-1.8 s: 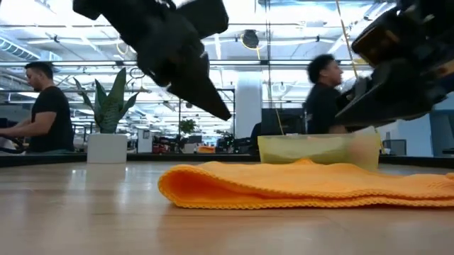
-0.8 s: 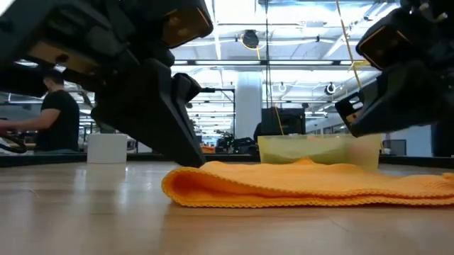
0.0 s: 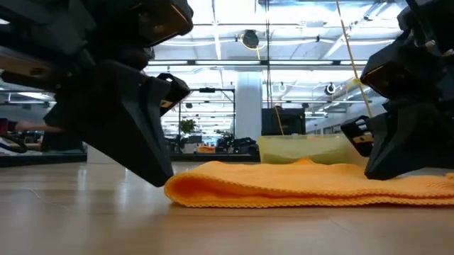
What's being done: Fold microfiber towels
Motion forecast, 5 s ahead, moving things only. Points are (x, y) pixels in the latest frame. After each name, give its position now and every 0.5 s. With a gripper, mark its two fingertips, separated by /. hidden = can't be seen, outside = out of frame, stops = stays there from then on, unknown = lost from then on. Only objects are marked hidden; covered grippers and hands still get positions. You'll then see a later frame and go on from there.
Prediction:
orange microfiber towel: (314, 184) (314, 184) (314, 184) (316, 186) (321, 183) (323, 182) (325, 181) (326, 169) (327, 157) (328, 99) (328, 133)
robot's left gripper: (164, 180)/(164, 180) (197, 138)/(190, 141) (190, 197)/(139, 234) (175, 210)/(170, 214) (194, 197)/(193, 198) (197, 193)/(196, 193) (198, 132)/(186, 140) (204, 182)/(161, 219) (195, 190)/(194, 191) outside (237, 52)/(237, 52)
robot's right gripper: (364, 194)/(364, 194) (406, 134)/(406, 134) outside outside/(438, 151) outside/(420, 195) outside outside outside/(453, 166) outside outside (390, 88)/(390, 88)

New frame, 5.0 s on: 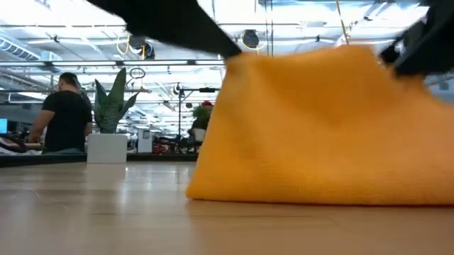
orange microfiber towel: (328, 133) (325, 157) (328, 150) (336, 159) (340, 165) (342, 167) (343, 169) (340, 169) (340, 169) (340, 170) (346, 170)
robot's left gripper: (237, 52)/(237, 52) (235, 104)/(236, 104) (253, 83)/(253, 83) (257, 133)/(257, 133) (254, 142)/(254, 142) (250, 151)/(251, 151) (236, 112)/(242, 112) (246, 170)/(251, 171) (233, 163)/(238, 164) (257, 153)/(263, 152) (249, 171)/(256, 173)
robot's right gripper: (390, 88)/(390, 88) (368, 149)/(368, 149) (388, 97)/(388, 97) (379, 150)/(379, 150) (377, 167)/(377, 167) (373, 167)/(371, 168) (371, 131)/(366, 136) (367, 173)/(365, 174) (381, 172)/(380, 172) (372, 152)/(372, 152) (381, 159)/(375, 160)

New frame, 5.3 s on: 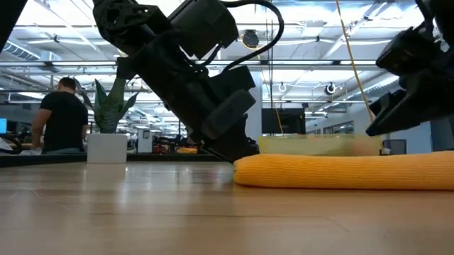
robot's left gripper: (249, 169)/(256, 170) (277, 152)/(283, 151) (273, 175)/(280, 174) (272, 176)/(278, 176) (272, 176)/(279, 176) (272, 175)/(279, 175) (267, 179)/(273, 179) (265, 178)/(272, 179) (262, 172)/(267, 173) (256, 154)/(263, 157) (241, 162)/(250, 163)
robot's right gripper: (376, 140)/(366, 144) (371, 172)/(368, 173) (387, 176)/(384, 178) (374, 169)/(374, 169) (377, 166)/(376, 166) (380, 182)/(371, 182) (368, 168)/(363, 166) (370, 185)/(368, 184) (370, 169)/(370, 169) (354, 156)/(354, 156) (355, 164)/(355, 164)

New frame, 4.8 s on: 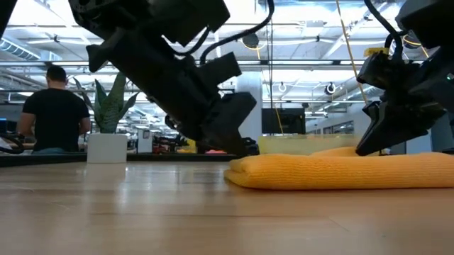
orange microfiber towel: (342, 170) (341, 171) (336, 167) (332, 167) (324, 170) (315, 173) (314, 175) (306, 172) (294, 167) (297, 174) (298, 175)
robot's left gripper: (236, 151)/(245, 154) (249, 166)/(251, 166) (248, 134)/(248, 134) (236, 140)/(237, 140) (233, 136)/(233, 136) (221, 133)/(222, 133) (185, 155)/(188, 155) (240, 176)/(240, 176) (216, 125)/(216, 125) (167, 168)/(165, 168) (228, 107)/(228, 106)
robot's right gripper: (355, 164)/(355, 164) (354, 163)/(354, 163) (354, 162)/(354, 162) (347, 156)/(347, 156) (341, 170)/(339, 170) (335, 144)/(332, 144) (335, 134)/(329, 135) (325, 149)/(320, 150) (324, 130)/(318, 132) (321, 192)/(314, 191) (319, 146)/(313, 148)

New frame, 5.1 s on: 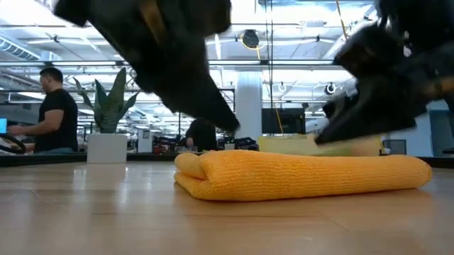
orange microfiber towel: (298, 175) (295, 169) (300, 169) (305, 169) (303, 169) (301, 169) (305, 170) (318, 174) (318, 174) (316, 174) (342, 181)
robot's left gripper: (232, 127)/(232, 127) (200, 167)/(200, 167) (232, 140)/(233, 141) (206, 158)/(207, 158) (241, 168)/(241, 168) (220, 135)/(221, 136) (264, 130)/(264, 130) (250, 131)/(250, 132) (291, 130)/(291, 130) (270, 165)/(270, 165) (265, 143)/(266, 143)
robot's right gripper: (318, 154)/(312, 154) (324, 185)/(320, 182) (312, 152)/(309, 151) (321, 163)/(319, 162) (323, 174)/(322, 172) (358, 171)/(354, 171) (347, 178)/(343, 177) (363, 157)/(354, 159) (363, 175)/(357, 175) (383, 198)/(383, 198) (389, 162)/(389, 162)

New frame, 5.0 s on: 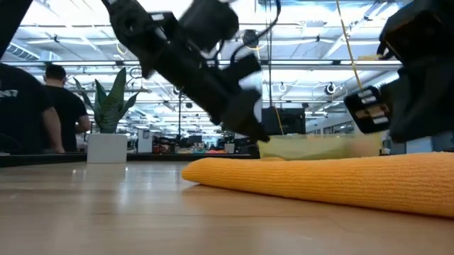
orange microfiber towel: (342, 181) (332, 178) (294, 170) (299, 170) (323, 171) (336, 171) (331, 170) (327, 171) (328, 171) (329, 171) (332, 166)
robot's left gripper: (265, 143)/(266, 143) (276, 175)/(276, 175) (270, 159)/(271, 159) (260, 156)/(260, 156) (248, 149)/(248, 150) (272, 163)/(272, 164) (258, 154)/(258, 155) (261, 141)/(255, 147) (256, 158)/(232, 184) (260, 168)/(249, 182) (280, 147)/(280, 148)
robot's right gripper: (389, 162)/(389, 162) (402, 198)/(402, 198) (422, 197)/(422, 197) (333, 181)/(333, 181) (379, 181)/(379, 181) (326, 172)/(326, 172) (337, 169)/(337, 169) (352, 152)/(349, 152) (353, 151)/(346, 151) (357, 156)/(350, 155) (431, 147)/(394, 140)

